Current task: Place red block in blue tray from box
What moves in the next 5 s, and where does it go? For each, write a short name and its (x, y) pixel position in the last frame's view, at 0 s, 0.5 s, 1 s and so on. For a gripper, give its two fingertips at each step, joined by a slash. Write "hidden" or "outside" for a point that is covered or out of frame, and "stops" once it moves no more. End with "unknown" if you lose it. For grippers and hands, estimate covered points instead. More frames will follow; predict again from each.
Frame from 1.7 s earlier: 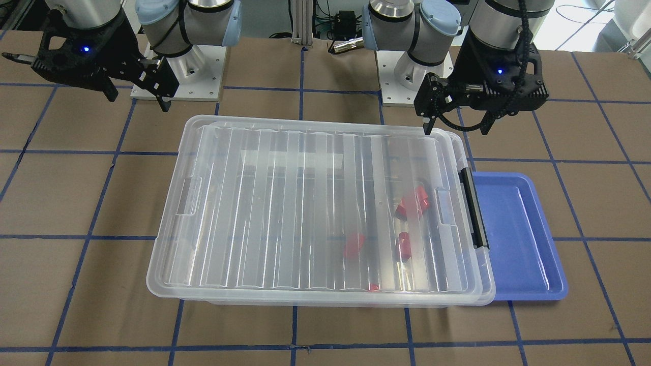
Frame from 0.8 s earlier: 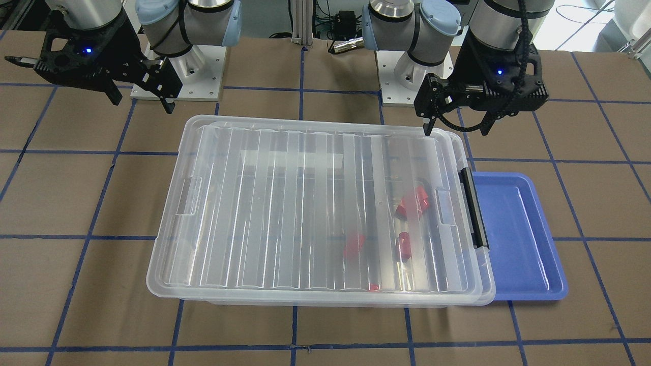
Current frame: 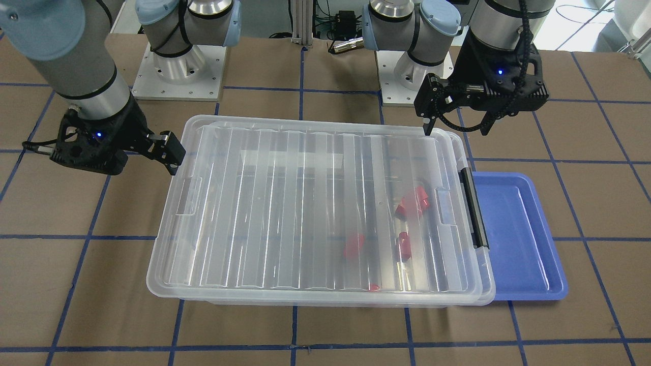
clear plastic box lid: (319, 208) (319, 208) (319, 208) (311, 208) (294, 208) (276, 207) (253, 207) (234, 206) (219, 205) (213, 205) (211, 205)
robot's left gripper: (479, 133)/(428, 134) (478, 135)/(427, 135) (480, 135)/(428, 135) (482, 134)/(431, 134) (482, 134)/(431, 135) (479, 137)/(428, 137) (476, 142)/(426, 141) (478, 145)/(428, 144) (467, 180)/(419, 179) (450, 197)/(405, 194) (441, 209)/(399, 206)
robot's right gripper: (173, 171)/(127, 163) (180, 192)/(136, 184) (182, 199)/(139, 192) (178, 203)/(136, 195) (161, 206)/(118, 197) (138, 206)/(94, 199) (116, 205)/(70, 200) (95, 203)/(48, 199) (83, 201)/(36, 199) (78, 201)/(29, 199) (76, 201)/(28, 199)

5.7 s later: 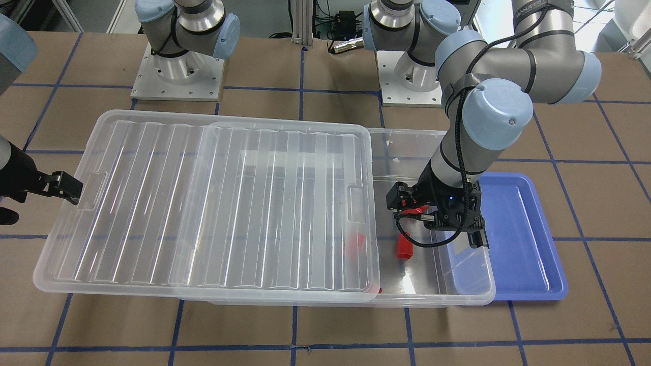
red block: (405, 245) (405, 245) (405, 245) (405, 245) (405, 245) (405, 245) (405, 245) (412, 235) (424, 219) (452, 215) (487, 217)
robot's left gripper: (439, 217)/(397, 215) (437, 221)/(396, 219) (441, 227)/(400, 226) (433, 238)/(394, 237) (426, 245)/(389, 244) (423, 252)/(388, 250) (418, 254)/(393, 252) (414, 248)/(400, 248) (427, 225)/(411, 224) (452, 195)/(434, 194) (518, 204)/(500, 200)
robot's right gripper: (75, 201)/(26, 199) (74, 201)/(25, 199) (74, 201)/(25, 199) (72, 200)/(22, 198) (68, 198)/(17, 195) (50, 180)/outside (52, 165)/outside (55, 163)/outside (56, 163)/(0, 159) (59, 161)/(4, 158) (61, 160)/(7, 157)

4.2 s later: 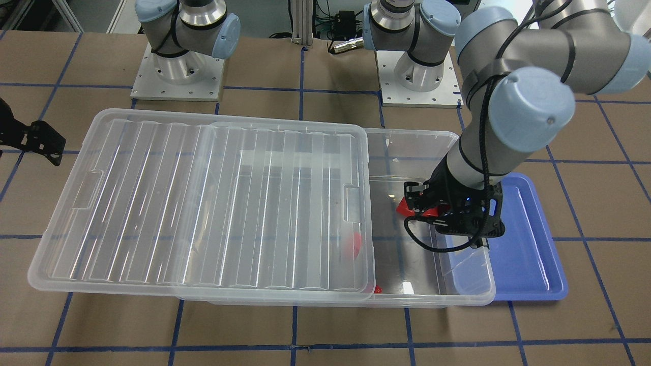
clear plastic box lid: (205, 204) (205, 204) (205, 204) (205, 204) (205, 204) (205, 204) (205, 204) (205, 204) (207, 204) (209, 204) (237, 205)
red block: (428, 213) (463, 216) (498, 218) (533, 221) (520, 232) (509, 241) stops
robot's left gripper: (435, 215)/(418, 213) (466, 194)/(448, 192) (533, 206)/(515, 202) (542, 224)/(527, 221) (525, 235)/(512, 233) (541, 237)/(512, 232) (561, 206)/(514, 198) (503, 166)/(451, 164) (471, 137)/(419, 138) (476, 135)/(425, 136) (476, 136)/(425, 137)
robot's right gripper: (57, 162)/(1, 159) (60, 161)/(5, 158) (62, 160)/(7, 157) (62, 160)/(8, 157) (63, 161)/(9, 158) (62, 164)/(8, 161) (52, 165)/outside (47, 168)/outside (56, 176)/(9, 175) (68, 181)/(23, 177) (89, 184)/(45, 179)

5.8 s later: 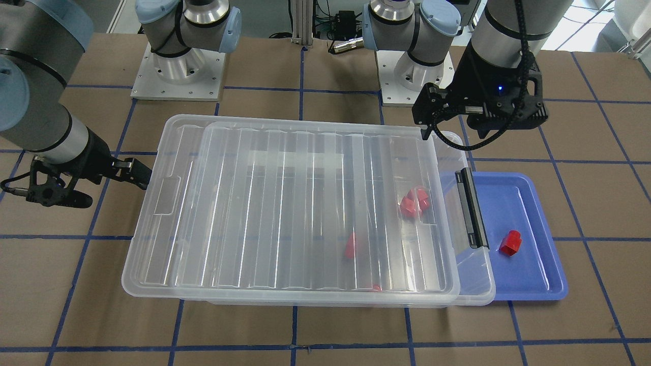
clear plastic box lid: (291, 207) (302, 207) (314, 207) (320, 207) stops
robot's right gripper: (145, 186)/(102, 181) (159, 184)/(116, 181) (165, 183)/(122, 181) (170, 183)/(126, 181) (155, 162)/(108, 158) (166, 126)/(117, 117) (175, 119)/(126, 110) (173, 118)/(123, 110) (170, 115)/(120, 107) (166, 112)/(115, 103) (168, 110)/(117, 101)

